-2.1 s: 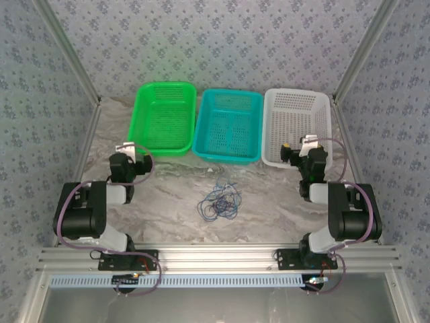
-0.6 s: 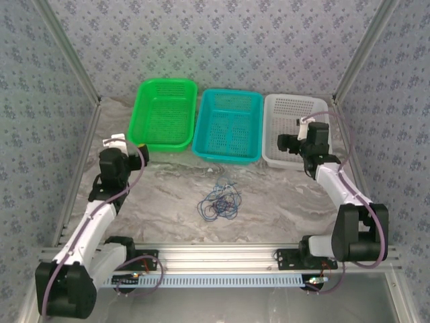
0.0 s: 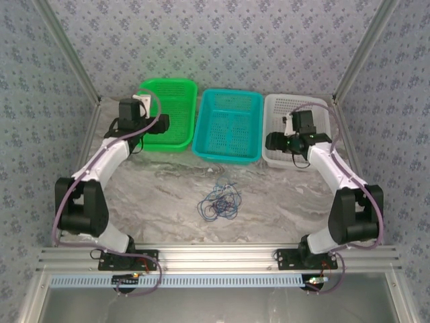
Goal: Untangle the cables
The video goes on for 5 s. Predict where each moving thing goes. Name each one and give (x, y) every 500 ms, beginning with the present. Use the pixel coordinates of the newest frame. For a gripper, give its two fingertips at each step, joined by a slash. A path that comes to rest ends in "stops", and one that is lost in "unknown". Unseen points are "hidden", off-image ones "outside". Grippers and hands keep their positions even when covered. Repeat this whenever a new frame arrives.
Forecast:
green plastic basket: (164, 114) (164, 114) (164, 115) (165, 115) (165, 115) (163, 123) stops
thin dark purple cable: (223, 202) (223, 202) (223, 202) (223, 202) (223, 202) (224, 199) (225, 196) (226, 193) (227, 191) stops
robot's left gripper: (143, 118)/(164, 118) (156, 132)/(171, 133) (157, 142)/(170, 143) (155, 144)/(169, 145) (159, 143)/(167, 143) (159, 154)/(166, 154) (176, 154)/(188, 158) (214, 156)/(224, 165) (216, 154)/(225, 164) (225, 163)/(233, 173) (232, 164)/(235, 168)
robot's right gripper: (269, 142)/(284, 145) (244, 170)/(258, 169) (231, 194)/(243, 192) (224, 197)/(234, 196) (231, 196)/(231, 196) (229, 182)/(229, 182) (230, 174)/(231, 174) (228, 170)/(228, 170) (235, 168)/(235, 168) (235, 170)/(235, 169) (237, 171)/(238, 171)

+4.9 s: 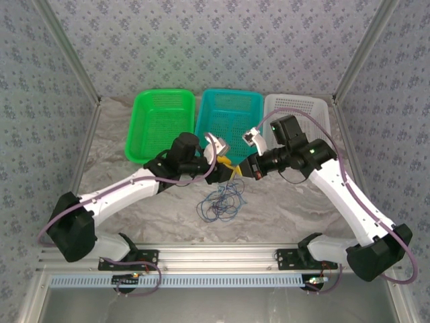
thin dark purple cable: (228, 192) (231, 180) (232, 174) (232, 174) (232, 172) (234, 162) (228, 160) (223, 158) stops
thin dark purple cable: (220, 205) (224, 202) (225, 200) (225, 200) (225, 200) (226, 198) (226, 200) (225, 200) (224, 201) stops
robot's left gripper: (230, 163)/(235, 170) (236, 147)/(237, 147) (236, 139)/(236, 139) (236, 139)/(237, 140) (237, 138)/(238, 138) (225, 132)/(225, 132) (212, 128)/(213, 128) (206, 126)/(207, 127) (209, 128)/(211, 128) (214, 128)/(215, 129) (214, 127)/(215, 127)
robot's right gripper: (237, 170)/(237, 170) (244, 166)/(250, 164) (246, 177)/(261, 174) (240, 164)/(255, 163) (245, 157)/(258, 158) (270, 164)/(276, 165) (280, 178)/(285, 180) (290, 182)/(290, 182) (274, 172)/(286, 176) (231, 174)/(243, 169) (220, 183)/(224, 181)

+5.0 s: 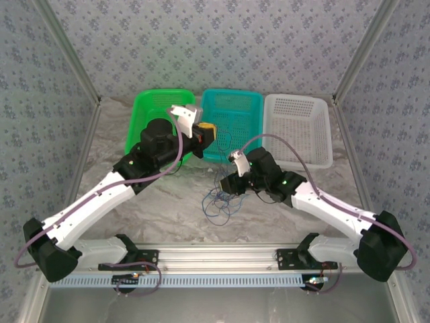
thin dark purple cable: (223, 159) (222, 141) (227, 135) (227, 149) (231, 175) (236, 184) (236, 184) (245, 174) (266, 149) (288, 124) (294, 95)
robot's left gripper: (214, 127)/(215, 128) (213, 104)/(215, 105) (223, 97)/(225, 98) (229, 105)/(231, 106) (228, 113)/(231, 115) (208, 139)/(214, 143) (207, 141)/(214, 144) (204, 140)/(211, 143) (203, 138)/(210, 141) (200, 143)/(207, 146) (198, 142)/(206, 145)
robot's right gripper: (220, 183)/(225, 180) (227, 190)/(229, 189) (235, 184)/(251, 177) (242, 144)/(260, 135) (237, 140)/(252, 131) (248, 179)/(262, 177) (243, 189)/(254, 188) (247, 183)/(248, 183) (278, 126)/(279, 126) (303, 102)/(304, 102) (315, 71)/(315, 71)

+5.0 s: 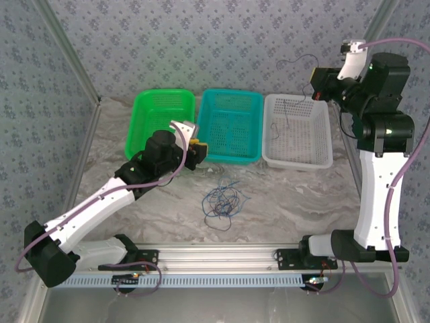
thin dark purple cable: (294, 95) (309, 99) (300, 119) (292, 139) (288, 147) stops
robot's left gripper: (198, 142)/(206, 145) (197, 142)/(207, 146) (187, 141)/(207, 150) (186, 141)/(209, 151) (171, 143)/(196, 146) (172, 147)/(196, 147) (178, 156)/(201, 156) (177, 160)/(200, 160) (175, 161)/(197, 162) (174, 163)/(197, 164) (172, 168)/(194, 168)
robot's right gripper: (315, 71)/(315, 71) (325, 73)/(326, 73) (311, 114)/(312, 114) (295, 127)/(312, 132) (274, 124)/(292, 125) (241, 181)/(253, 180) (231, 185)/(243, 184) (218, 185)/(230, 185) (215, 184)/(225, 184) (218, 183)/(221, 182) (218, 176)/(218, 176)

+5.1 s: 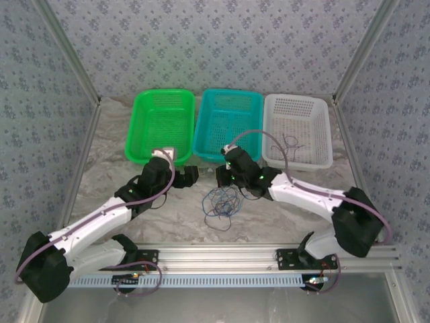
white cable: (224, 188) (225, 182) (226, 180) (228, 176) (235, 162) (239, 163) (239, 164) (240, 166) (239, 166) (230, 157) (231, 151)
robot's left gripper: (173, 167)/(195, 168) (196, 170)/(215, 178) (202, 167)/(222, 175) (216, 169)/(233, 177) (210, 179)/(227, 186) (199, 173)/(218, 180) (208, 169)/(224, 183) (229, 168)/(238, 179) (226, 159)/(227, 160) (221, 149)/(222, 149) (224, 145)/(224, 145)
robot's right gripper: (218, 172)/(218, 172) (224, 164)/(225, 164) (224, 166)/(225, 166) (225, 164)/(226, 163) (245, 145)/(246, 145) (250, 150)/(250, 150) (249, 152)/(249, 151) (247, 152)/(247, 152) (254, 168)/(254, 168) (259, 177)/(265, 175) (258, 173)/(272, 170)

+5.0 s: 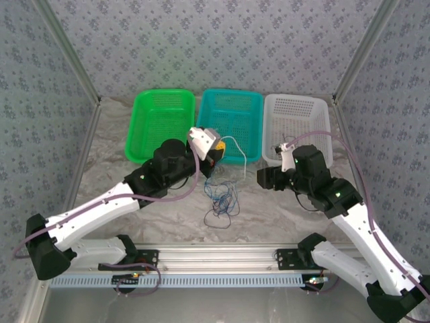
white cable: (231, 151) (230, 128) stops
robot's left gripper: (224, 145)/(224, 145) (222, 119)/(223, 119) (219, 100)/(220, 100) (217, 113)/(228, 120) (204, 120)/(224, 132) (208, 153)/(222, 162) (213, 153)/(227, 162) (207, 154)/(224, 164) (206, 166)/(222, 174) (210, 170)/(222, 176) (219, 169)/(221, 170)
robot's right gripper: (258, 173)/(272, 170) (256, 175)/(271, 173) (257, 177)/(273, 175) (258, 178)/(274, 176) (250, 183)/(264, 182) (248, 185)/(262, 184) (250, 185)/(264, 183) stops

